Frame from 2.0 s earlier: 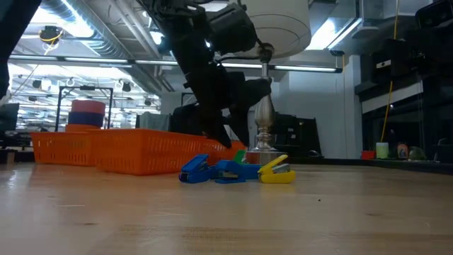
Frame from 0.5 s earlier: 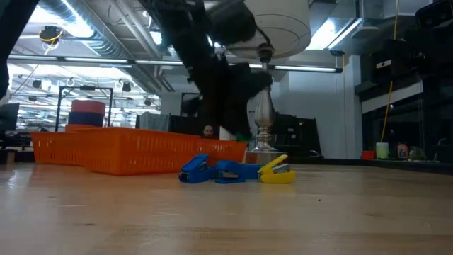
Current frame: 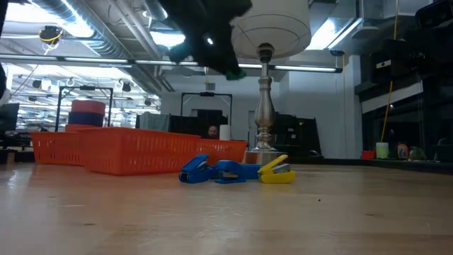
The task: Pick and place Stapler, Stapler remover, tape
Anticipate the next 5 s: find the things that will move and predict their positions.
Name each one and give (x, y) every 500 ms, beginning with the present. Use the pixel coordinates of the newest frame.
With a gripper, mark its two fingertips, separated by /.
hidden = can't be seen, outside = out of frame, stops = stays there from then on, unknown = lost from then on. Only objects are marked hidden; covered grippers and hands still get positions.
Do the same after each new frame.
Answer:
green stapler: (236, 73) (209, 69) hidden hidden hidden hidden hidden hidden hidden hidden hidden
robot's left gripper: (233, 76)/(237, 74) (209, 71)/(212, 69) (171, 94)/(173, 93) (144, 140)/(147, 140) (141, 156)/(147, 156) (143, 154)/(152, 154) (178, 124)/(187, 122) (221, 96)/(228, 90) (242, 139)/(252, 136) (240, 162)/(251, 162) (234, 165)/(245, 165)

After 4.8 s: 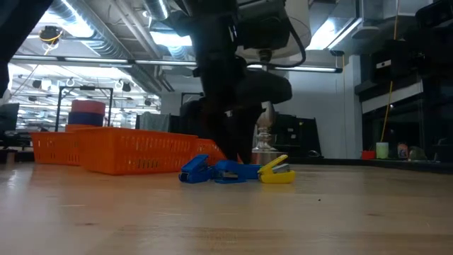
green stapler: hidden hidden (236, 161) (228, 134) (208, 104) hidden hidden hidden hidden hidden hidden
robot's left gripper: (235, 163)/(246, 164) (232, 177)/(243, 179) (235, 176)/(240, 178) (231, 137)/(235, 138) (203, 104)/(206, 105) (173, 118)/(176, 120) (153, 143)/(156, 145) (155, 145)/(159, 148) (155, 144)/(161, 148) (178, 128)/(184, 130) (240, 102)/(245, 101)

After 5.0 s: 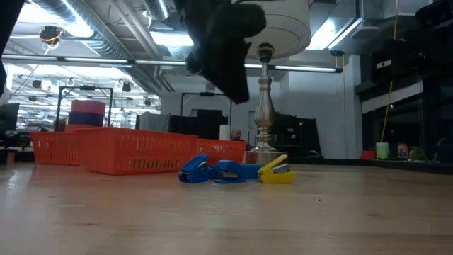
blue stapler: (246, 171) (246, 171) (246, 171) (246, 171) (247, 171) (248, 172) (249, 172) (247, 170) (243, 166) (232, 137) (215, 99)
blue stapler: (229, 172) (229, 172) (229, 172) (229, 172) (229, 172) (226, 172) (222, 172) (219, 172) stops
robot's left gripper: (240, 102)/(245, 101) (252, 112)/(259, 109) (253, 149)/(263, 146) (250, 159)/(262, 161) (249, 168)/(262, 172) (255, 154)/(266, 155) (245, 159)/(255, 163) (243, 176)/(251, 181) (245, 179)/(247, 180) (228, 139)/(230, 140) (211, 102)/(212, 102)

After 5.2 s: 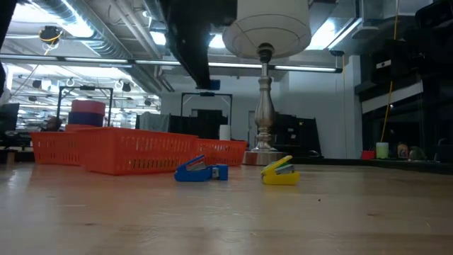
blue stapler: (207, 85) (179, 111) hidden hidden hidden hidden hidden hidden hidden hidden hidden
robot's left gripper: (205, 89)/(206, 89) (176, 113)/(177, 113) (143, 140)/(144, 141) (146, 138)/(149, 141) (141, 140)/(143, 142) (172, 110)/(174, 107) (144, 77)/(125, 57) outside outside outside (34, 194)/(8, 200)

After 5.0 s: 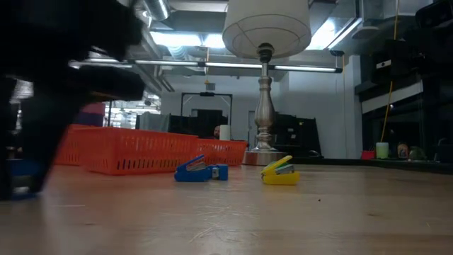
blue stapler: (21, 179) (193, 150) (287, 119) (303, 100) (267, 106) (195, 120) (176, 125) (154, 129) hidden hidden hidden
orange plastic basket: (135, 151) (135, 151) (135, 151) (135, 151) (135, 151) (135, 151) (135, 151) (135, 151) (135, 151) (139, 151) (144, 151)
robot's left gripper: (34, 194)/(8, 200) (215, 167)/(210, 169) (315, 105)/(318, 103) (313, 101)/(316, 100) (274, 106)/(278, 106) (200, 120)/(202, 123) (180, 126)/(182, 128) (161, 129)/(164, 131) (151, 135)/(156, 138) (182, 136)/(187, 135) (213, 120)/(217, 116)

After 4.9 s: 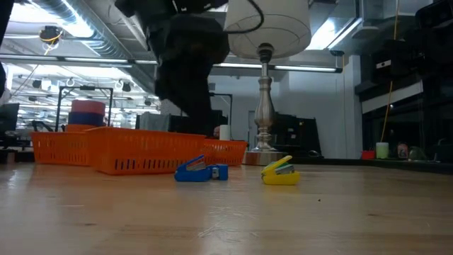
robot's left gripper: (205, 126)/(210, 123) (244, 91)/(246, 85) (243, 89)/(244, 81) (236, 90)/(237, 82) (222, 87)/(220, 78) (211, 98)/(210, 95) (203, 112)/(203, 109) (203, 132)/(203, 131) (213, 144)/(208, 146) (196, 179)/(187, 186) (194, 183)/(192, 186)

